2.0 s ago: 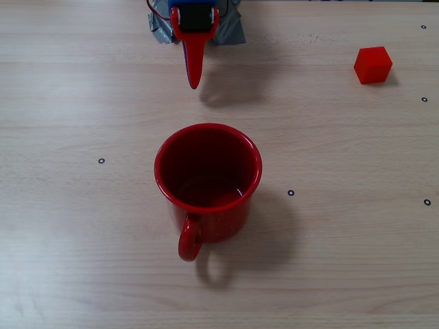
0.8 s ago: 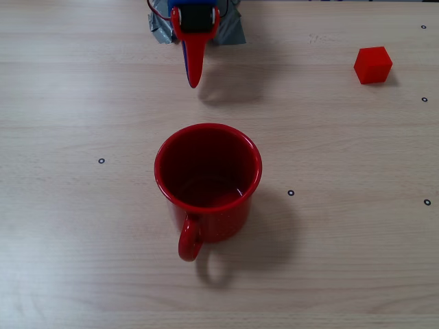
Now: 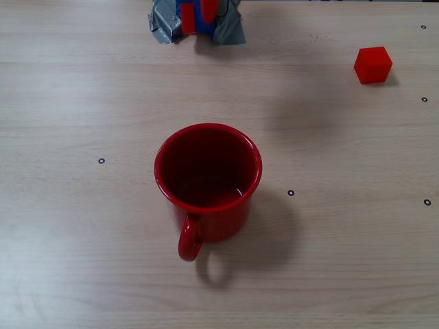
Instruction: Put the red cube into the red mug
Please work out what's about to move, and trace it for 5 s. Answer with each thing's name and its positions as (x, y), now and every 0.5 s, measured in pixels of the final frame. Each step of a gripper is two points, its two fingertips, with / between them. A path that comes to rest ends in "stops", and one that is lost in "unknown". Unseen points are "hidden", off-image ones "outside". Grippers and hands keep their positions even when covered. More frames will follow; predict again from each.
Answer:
red and blue gripper: (207, 24)/(209, 23) outside outside outside outside (373, 21)/(394, 15) (376, 40)/(436, 27) (357, 51)/(426, 37) (350, 61)/(415, 54) (354, 70)/(405, 67) (358, 75)/(397, 75)

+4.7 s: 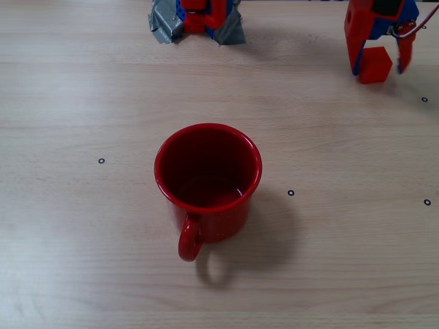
red cube: (373, 65) (378, 66) (368, 39) (358, 11) (309, 30) (258, 52) (215, 112) (212, 166) (208, 180) (204, 188) (204, 188)
red and blue gripper: (355, 74)/(400, 73) (361, 76)/(394, 76) (352, 47)/(385, 51) (342, 16)/(376, 24) (295, 36)/(318, 47) (244, 59)/(257, 72) (204, 114)/(213, 133) (204, 165)/(216, 186) (203, 167)/(224, 200) (202, 159)/(225, 194) (198, 121)/(200, 123)

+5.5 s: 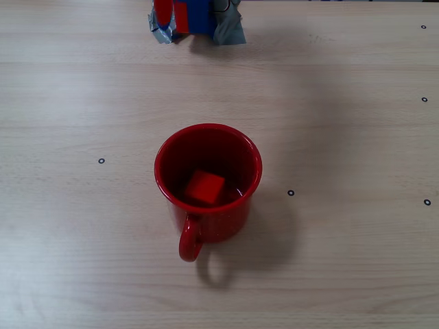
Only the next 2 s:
red and blue gripper: (164, 29)/(163, 25) (177, 64)/(177, 62) (197, 96)/(198, 95) stops

